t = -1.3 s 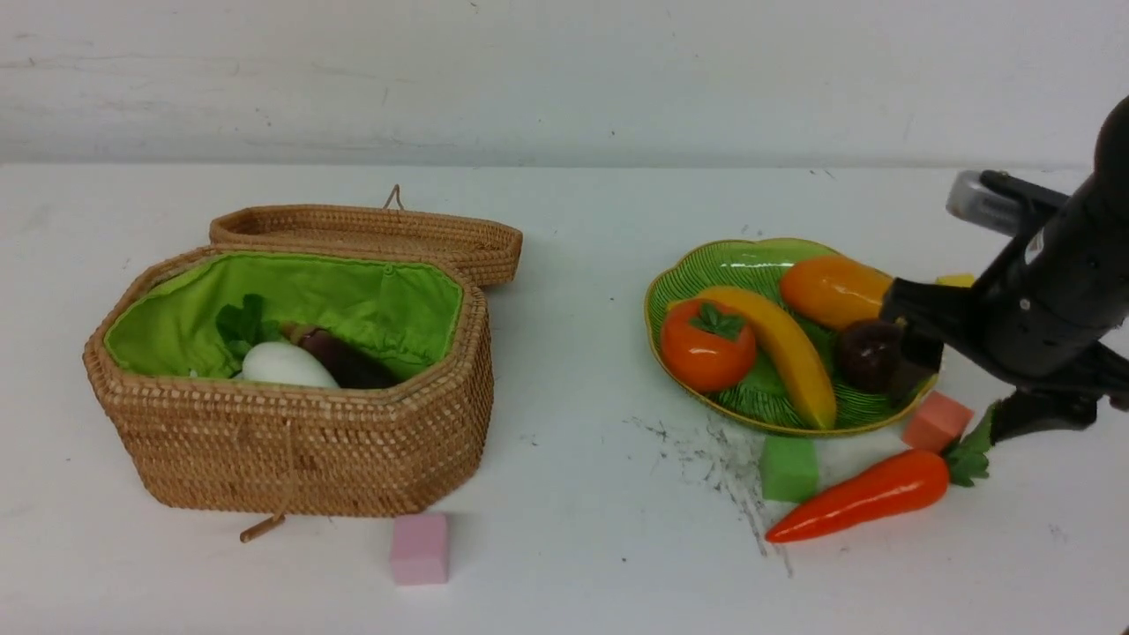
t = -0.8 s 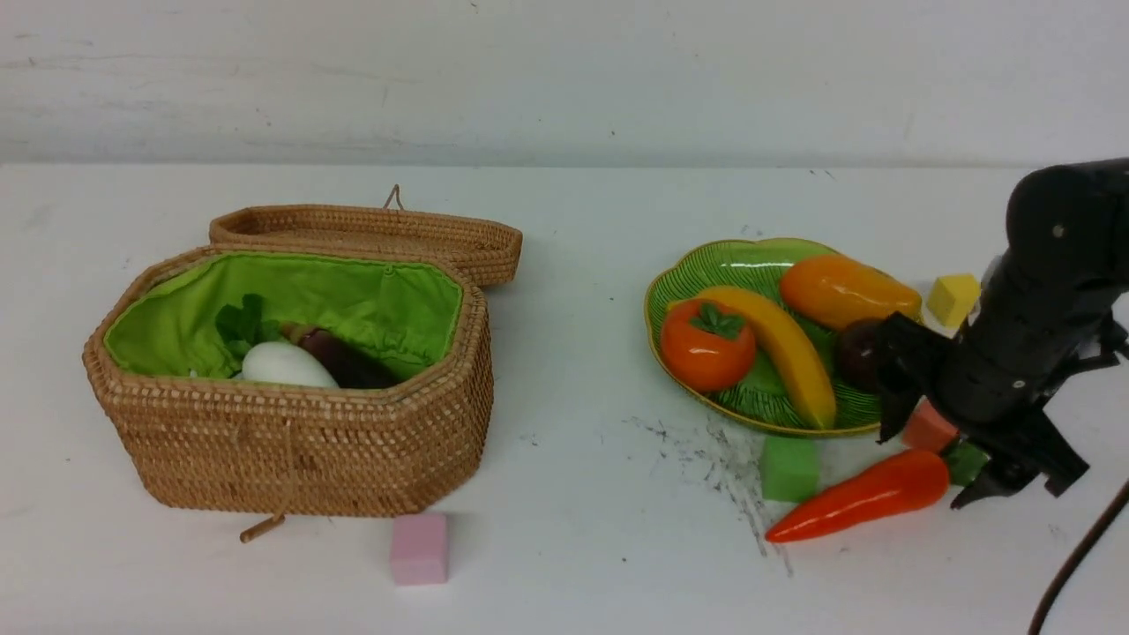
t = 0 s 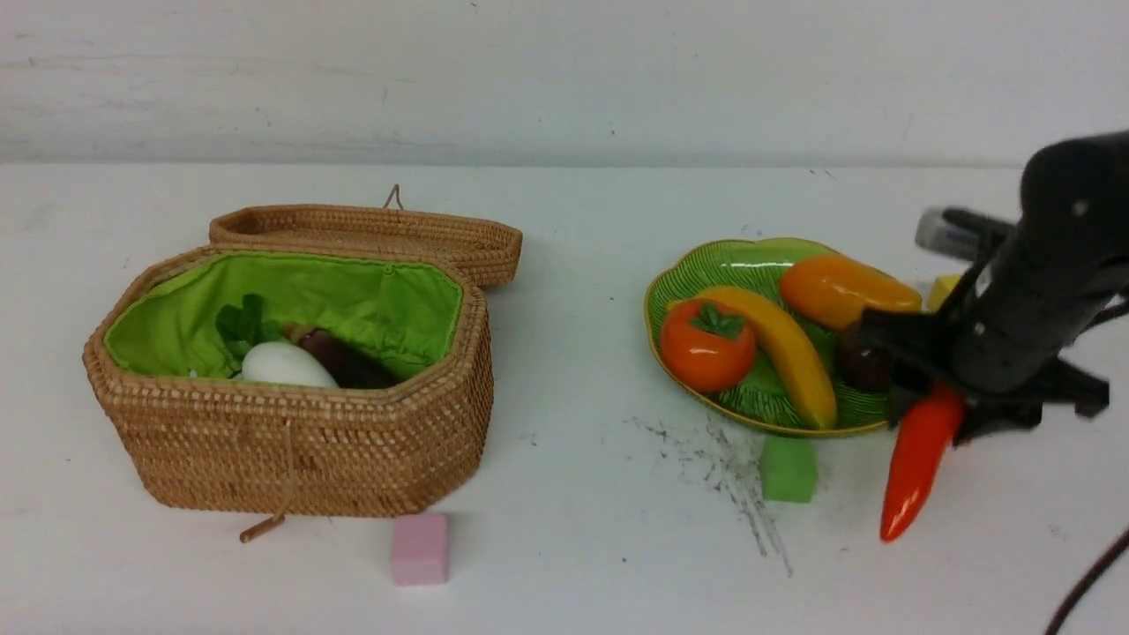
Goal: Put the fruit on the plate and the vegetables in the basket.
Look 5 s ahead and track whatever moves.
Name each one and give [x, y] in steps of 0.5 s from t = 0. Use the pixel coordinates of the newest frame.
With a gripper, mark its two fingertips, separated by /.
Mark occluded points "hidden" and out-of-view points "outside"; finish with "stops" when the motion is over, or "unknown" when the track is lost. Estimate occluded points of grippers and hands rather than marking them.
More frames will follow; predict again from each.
orange toy carrot with green leaves: [924, 448] [535, 139] [288, 228] [322, 303] stops
robot's right gripper: [885, 419]/[943, 438] [379, 94]/[427, 59] [273, 248]/[314, 205] [504, 117]/[549, 82] outside outside outside outside outside stops

